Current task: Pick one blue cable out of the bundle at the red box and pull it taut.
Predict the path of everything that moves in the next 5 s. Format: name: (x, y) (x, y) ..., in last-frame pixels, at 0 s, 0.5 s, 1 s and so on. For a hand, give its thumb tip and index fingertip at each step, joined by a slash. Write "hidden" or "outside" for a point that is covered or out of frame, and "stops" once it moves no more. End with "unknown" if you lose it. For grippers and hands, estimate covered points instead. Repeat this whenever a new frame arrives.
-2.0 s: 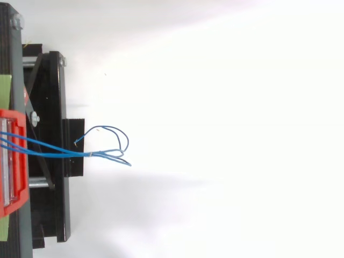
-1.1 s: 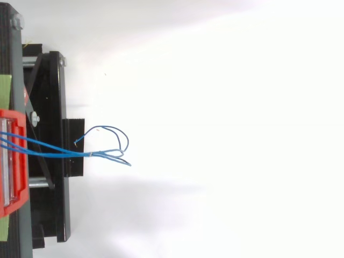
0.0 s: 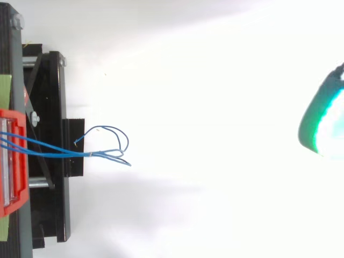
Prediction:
robot hand: (343, 237)/(320, 153) (336, 226)/(267, 136) (329, 216)/(213, 118) (281, 170)/(167, 93) (245, 173)/(140, 106) (211, 164)/(127, 107) (185, 157)/(117, 105) (164, 157)/(106, 105) (145, 177)/(99, 127) (138, 199)/(96, 149) (134, 184)/(95, 137)

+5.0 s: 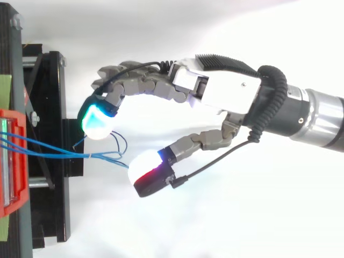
blue cable bundle: (75, 154) (75, 154) (75, 154) (75, 154) (75, 154) (76, 157) (76, 162) (76, 164) (76, 168) (78, 172) (78, 171)
robot hand: (134, 184)/(95, 137) (118, 182)/(81, 137) (110, 184)/(83, 145) (105, 187)/(84, 150) (105, 187)/(84, 151) (102, 187)/(85, 156) (97, 183)/(85, 164) (96, 180)/(85, 169) (99, 187)/(87, 174) (106, 199)/(90, 178) (105, 199)/(90, 175)

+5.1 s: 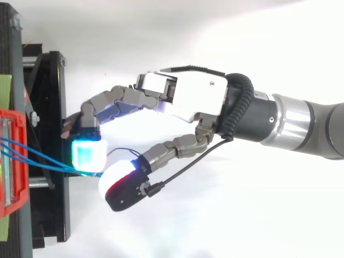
blue cable bundle: (78, 170) (76, 167) (75, 166) (75, 166) (75, 166) (75, 166) (75, 166) (75, 164) (74, 161) (71, 163) (74, 167)
robot hand: (104, 198)/(89, 174) (99, 198)/(81, 164) (89, 203)/(68, 171) (86, 195)/(67, 172) (87, 198)/(68, 177) (86, 196)/(70, 176) (86, 195)/(72, 175) (87, 187)/(73, 170) (87, 180)/(74, 164) (83, 181)/(74, 173) (84, 187)/(73, 177)

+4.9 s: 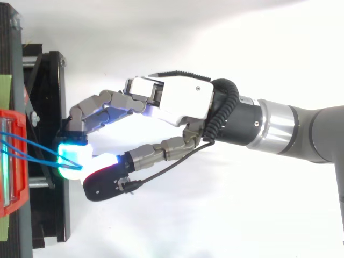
blue cable bundle: (74, 166) (76, 169) (78, 167) (80, 167) (81, 170) (82, 170) stops
robot hand: (83, 185)/(73, 177) (88, 197)/(73, 178) (84, 190)/(76, 178) (84, 191)/(77, 178) (103, 206)/(91, 182) (106, 210)/(93, 183) (101, 204)/(93, 183) (95, 197)/(94, 182) (93, 200)/(92, 184) (95, 202)/(91, 184) (103, 213)/(94, 185)

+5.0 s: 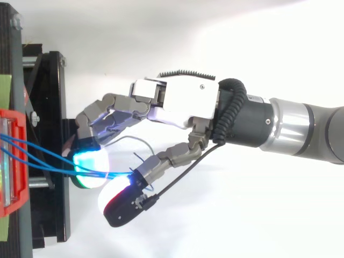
robot hand: (103, 213)/(94, 185) (98, 206)/(94, 185) (92, 200)/(95, 184) (93, 201)/(93, 184) (100, 209)/(92, 183) (98, 208)/(88, 184) (91, 198)/(89, 185) (90, 200)/(90, 186) (93, 204)/(88, 187) (96, 208)/(85, 188) (93, 204)/(86, 188)

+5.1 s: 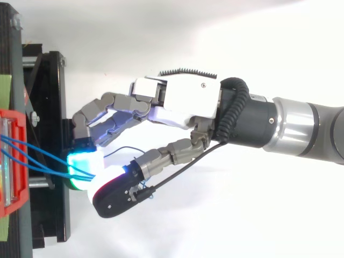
robot hand: (92, 203)/(86, 188) (96, 205)/(87, 188) (103, 216)/(87, 188) (100, 210)/(81, 190) (92, 198)/(84, 190) (95, 202)/(85, 190) (95, 204)/(87, 190) (99, 209)/(88, 190) (106, 218)/(86, 190) (106, 218)/(87, 190) (104, 216)/(88, 191)

